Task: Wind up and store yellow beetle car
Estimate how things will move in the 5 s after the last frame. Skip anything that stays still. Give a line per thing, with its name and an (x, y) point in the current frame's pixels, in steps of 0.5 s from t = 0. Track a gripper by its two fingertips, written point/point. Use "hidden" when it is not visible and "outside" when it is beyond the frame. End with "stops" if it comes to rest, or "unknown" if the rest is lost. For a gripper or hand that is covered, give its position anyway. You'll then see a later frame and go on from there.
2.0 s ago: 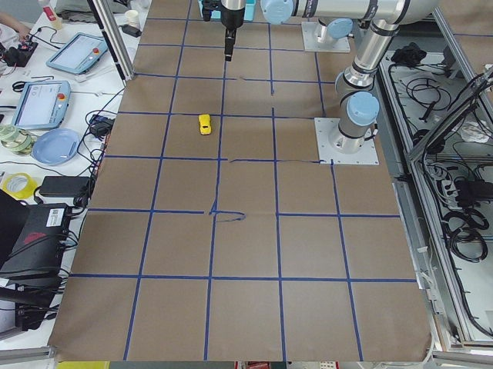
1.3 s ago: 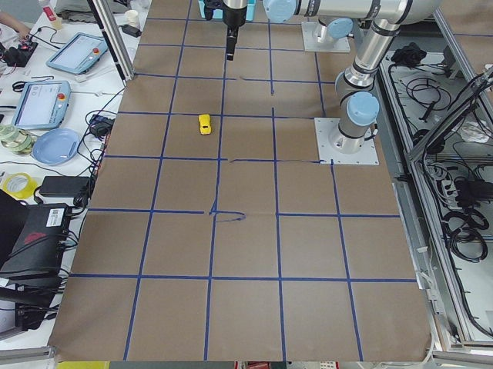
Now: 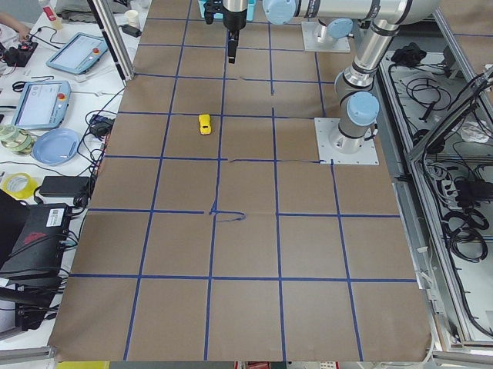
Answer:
robot's left gripper: (232, 63)/(234, 48) (233, 63)/(234, 47) (233, 63)/(235, 47) (231, 64)/(234, 49) (228, 73)/(239, 59) (213, 91)/(232, 83) (197, 106)/(218, 105) (193, 115)/(212, 116) (193, 119)/(212, 118) (197, 122)/(216, 120) (198, 123)/(214, 121)

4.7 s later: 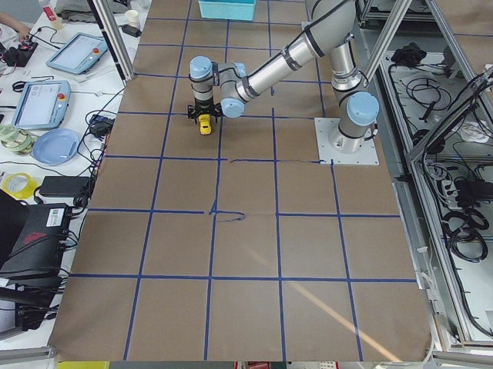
yellow beetle toy car: (205, 124) (205, 124) (204, 124) (204, 128) (203, 133) (202, 138) (202, 143) (202, 149) (203, 152) hidden hidden
robot's left gripper: (198, 123)/(216, 121) (199, 123)/(212, 122) (200, 123)/(209, 123) (200, 125)/(209, 125) (200, 130)/(209, 130) (199, 137)/(208, 137) (199, 144)/(208, 145) (200, 150)/(209, 151) (200, 153)/(209, 153) (197, 154)/(212, 155) (194, 152)/(214, 152)

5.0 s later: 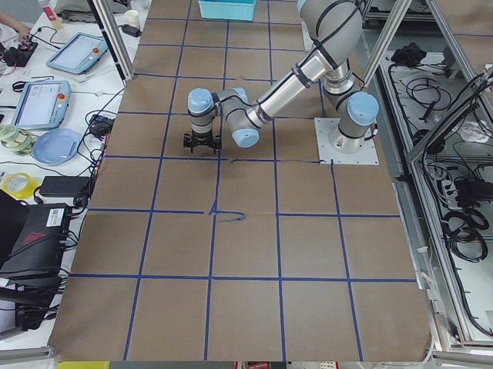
robot's left gripper: (194, 151)/(214, 152) (192, 128)/(213, 126) (201, 91)/(221, 84) (212, 75)/(229, 65) (224, 70)/(231, 55) (233, 59)/(233, 44) (234, 58)/(234, 43) (233, 58)/(233, 43) (231, 59)/(231, 43) stops
robot's right gripper: outside outside outside outside outside (225, 5)/outside (220, 15)/(208, 8) (216, 15)/(201, 12) (215, 17)/(199, 16) (217, 19)/(202, 20) (217, 20)/(203, 21)

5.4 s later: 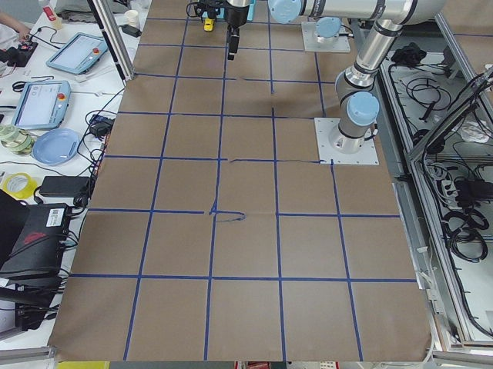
yellow beetle toy car: (209, 25) (208, 23) (205, 15) (202, 5) hidden hidden hidden hidden hidden hidden hidden
robot's right gripper: (217, 21)/(204, 22) (214, 23)/(207, 23) (210, 14)/(203, 14) (207, 1)/(200, 1) outside outside outside outside (237, 2)/(230, 2) outside outside

